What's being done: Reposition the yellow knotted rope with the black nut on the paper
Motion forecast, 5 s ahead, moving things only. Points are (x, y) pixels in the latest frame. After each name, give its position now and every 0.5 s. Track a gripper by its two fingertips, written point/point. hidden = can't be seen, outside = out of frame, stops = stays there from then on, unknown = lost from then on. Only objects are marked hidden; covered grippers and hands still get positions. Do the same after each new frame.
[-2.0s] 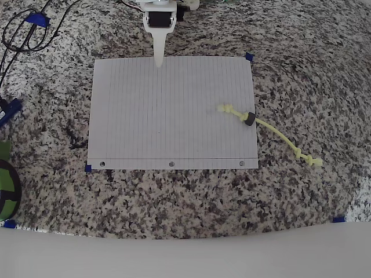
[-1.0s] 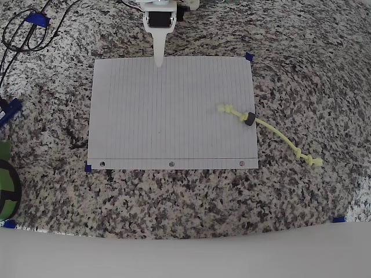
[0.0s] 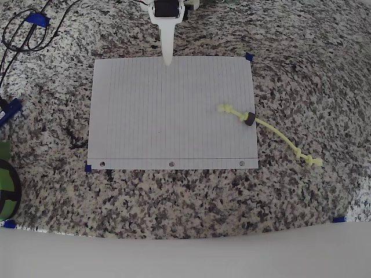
white robot gripper: (166, 62)/(168, 66) (184, 64)/(189, 70) (199, 69)/(206, 77) (207, 77)/(212, 85) (216, 89)/(218, 98) (222, 97)/(222, 108) (225, 100)/(224, 112) (227, 102)/(225, 115) (228, 103)/(226, 116) stops

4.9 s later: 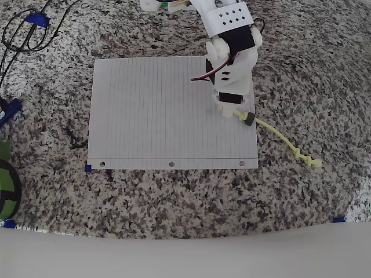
yellow knotted rope with black nut: (270, 130) (270, 130) (269, 130) (217, 125) (153, 117) (89, 108) (65, 93) (81, 105) (136, 106) (174, 107) (170, 108)
white robot gripper: (230, 104)/(227, 117) (232, 105)/(230, 116) (231, 106)/(229, 112) (177, 100)/(174, 105) (121, 85)/(116, 89) (65, 70)/(57, 73) (53, 58)/(45, 61) (75, 68)/(71, 69) (145, 72)/(146, 77) (188, 74)/(192, 79) (171, 74)/(173, 78)

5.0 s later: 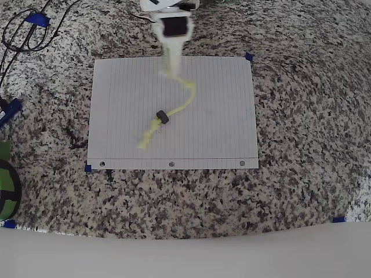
yellow knotted rope with black nut: (170, 108) (105, 93) (168, 104) (177, 104) (180, 103) stops
white robot gripper: (171, 74)/(173, 78) (91, 49)/(92, 54) (171, 66)/(177, 70) (182, 69)/(191, 73) (180, 77)/(189, 81) (167, 90)/(173, 97) (158, 107)/(165, 117) (151, 120)/(160, 132) (147, 126)/(158, 137) (147, 130)/(158, 140) (147, 132)/(158, 142)

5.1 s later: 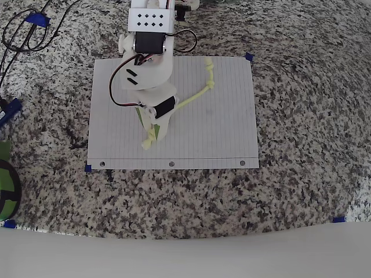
yellow knotted rope with black nut: (181, 105) (181, 105) (176, 108) (174, 109) (172, 110) (179, 116) (149, 130) (94, 106) (65, 68) (113, 74) (173, 85)
white robot gripper: (147, 132)/(158, 142) (148, 133)/(159, 143) (140, 127)/(146, 134) (136, 130)/(144, 139) (133, 132)/(143, 144) (132, 128)/(137, 135) (105, 117)/(107, 124) (67, 81)/(66, 88) (49, 37)/(46, 40) (94, 53)/(93, 58) (164, 73)/(173, 78)

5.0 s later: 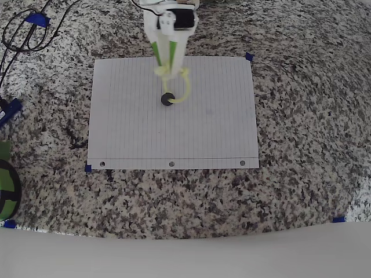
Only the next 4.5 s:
yellow knotted rope with black nut: (173, 85) (191, 86) (196, 87) stops
white robot gripper: (164, 73)/(173, 78) (195, 73)/(210, 75) (188, 75)/(209, 75) (164, 72)/(180, 75) (147, 67)/(153, 72) (151, 65)/(154, 70) (154, 63)/(156, 67) stops

